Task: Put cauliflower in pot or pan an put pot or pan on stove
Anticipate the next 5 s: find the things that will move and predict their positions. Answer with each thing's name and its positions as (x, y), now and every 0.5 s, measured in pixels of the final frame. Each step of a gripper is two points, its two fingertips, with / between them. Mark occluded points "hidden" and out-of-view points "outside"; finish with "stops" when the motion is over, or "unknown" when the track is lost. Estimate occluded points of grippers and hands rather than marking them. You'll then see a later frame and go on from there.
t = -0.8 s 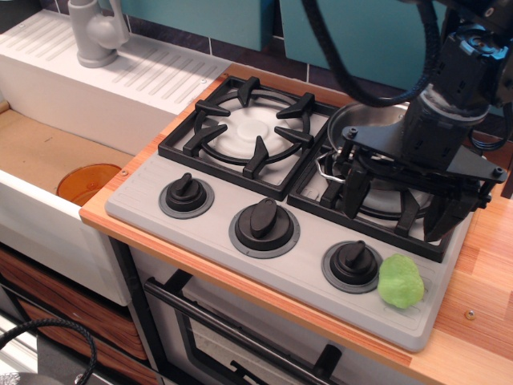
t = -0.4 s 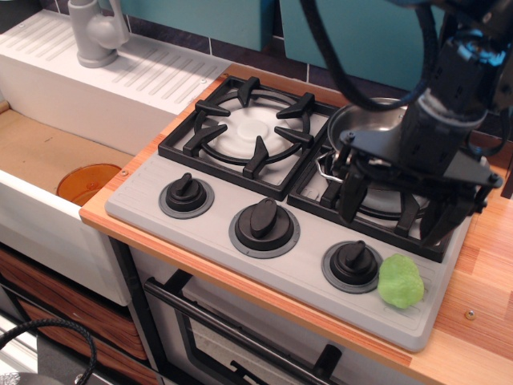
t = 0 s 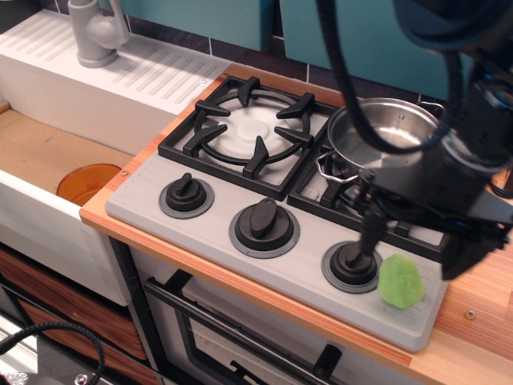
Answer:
green toy cauliflower: (400, 281) (406, 282) (411, 284) (423, 288) (421, 274) (407, 207) (393, 140) (397, 127) (413, 150) (419, 159) (419, 159)
black robot gripper: (366, 253)/(449, 278) (373, 272)/(452, 295) (379, 290)/(454, 313) (394, 291)/(448, 305) (390, 278)/(444, 293) (378, 215)/(428, 229) (366, 151)/(413, 165) (359, 132)/(412, 149) (356, 143)/(421, 166) (348, 127)/(419, 154) (313, 127)/(380, 151)

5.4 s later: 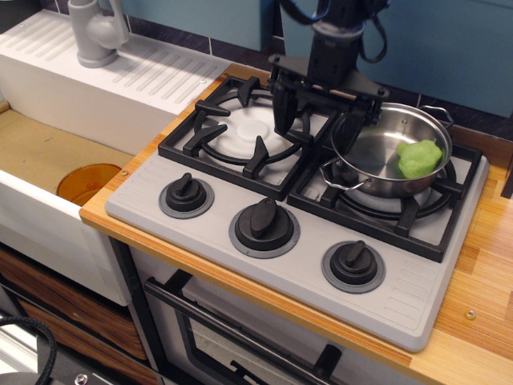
green toy cauliflower: (419, 159) (418, 160) (421, 171) (425, 182) (388, 170) (341, 153) (294, 135) (290, 128) (291, 123) (297, 122) (297, 122)
steel pot with two handles: (390, 150) (388, 152) (393, 161) (397, 170) (362, 157) (317, 138) (272, 120) (267, 116) (266, 115) (269, 117) (269, 117)
black robot gripper: (281, 134)/(343, 154) (287, 153)/(343, 170) (305, 158)/(345, 170) (324, 163)/(346, 169) (297, 148)/(314, 153) (258, 128)/(273, 134) (220, 108)/(232, 114) (216, 113)/(229, 119) (203, 117)/(229, 126) (187, 115)/(236, 130) (204, 97)/(256, 117)

